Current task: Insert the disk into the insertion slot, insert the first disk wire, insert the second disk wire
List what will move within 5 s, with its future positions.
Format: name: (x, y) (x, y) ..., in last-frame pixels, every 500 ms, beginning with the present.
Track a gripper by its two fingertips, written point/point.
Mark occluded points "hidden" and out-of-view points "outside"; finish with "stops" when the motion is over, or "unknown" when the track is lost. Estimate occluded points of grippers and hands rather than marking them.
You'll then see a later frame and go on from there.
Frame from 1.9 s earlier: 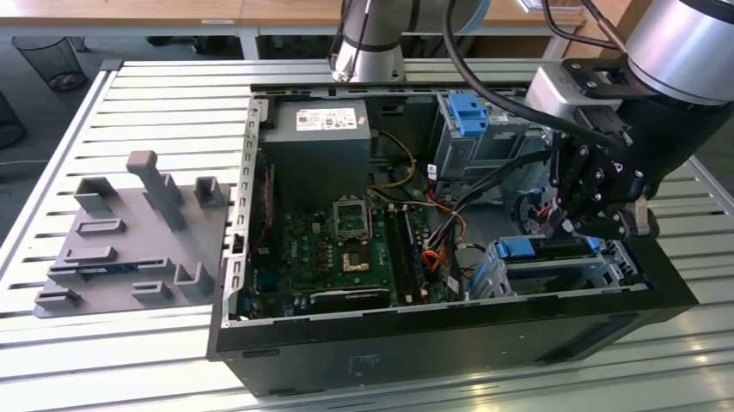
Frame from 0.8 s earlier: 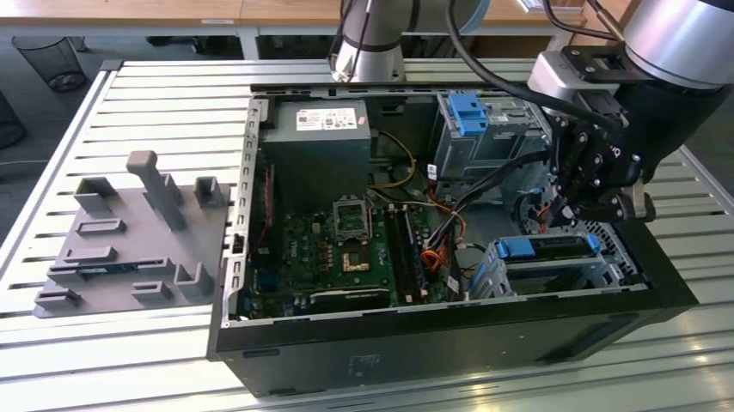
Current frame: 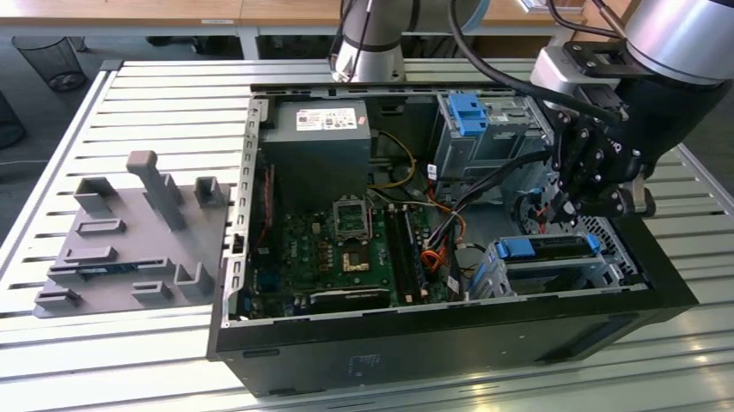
gripper: (557, 215)/(558, 217) (558, 214)/(559, 216) (560, 211)/(561, 213) (562, 206)/(563, 208) (567, 203)/(568, 205) (566, 200)/(570, 207) (567, 202)/(570, 209) (566, 200)/(571, 213) (566, 203)/(571, 216) stops

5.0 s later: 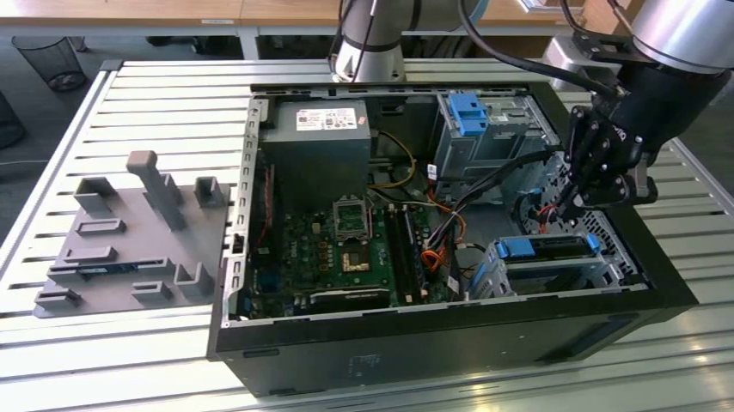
gripper: (566, 208)/(568, 213) (566, 209)/(569, 214) (567, 209)/(569, 214) (565, 211)/(568, 216) (567, 214)/(570, 219) (568, 219)/(571, 224) (566, 221)/(569, 226) (565, 224)/(568, 229) (567, 228)/(570, 233) stops

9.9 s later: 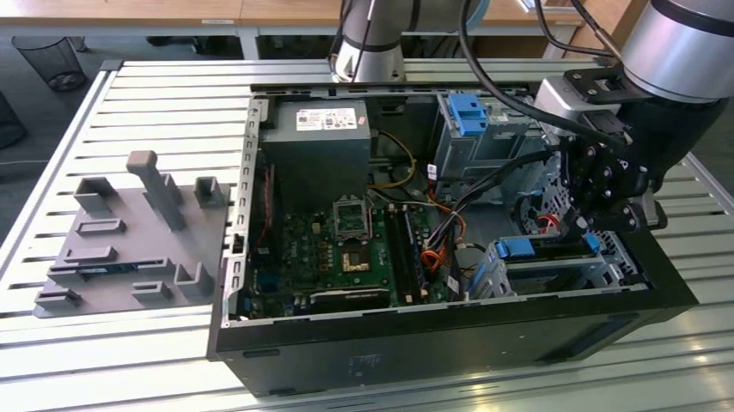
gripper: (571, 231)/(571, 231) (571, 230)/(571, 231) (570, 230)/(571, 231) (567, 231)/(567, 231) (562, 231)/(562, 231) (557, 231)/(558, 232) (560, 227)/(560, 227) (559, 224)/(559, 224) (553, 222)/(553, 223) (551, 218)/(551, 219) (550, 213)/(551, 213)

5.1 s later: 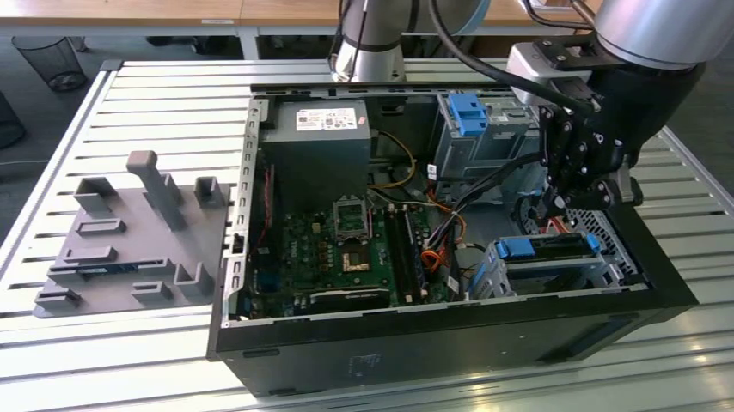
gripper: (550, 212)/(550, 212) (545, 209)/(545, 209) (542, 206)/(542, 206) (537, 201)/(537, 202) (534, 198)/(534, 198) (533, 196)/(533, 197) (531, 192)/(534, 197) (528, 190)/(533, 197) (527, 191)/(532, 201) (526, 194)/(532, 204) (527, 198)/(533, 208)

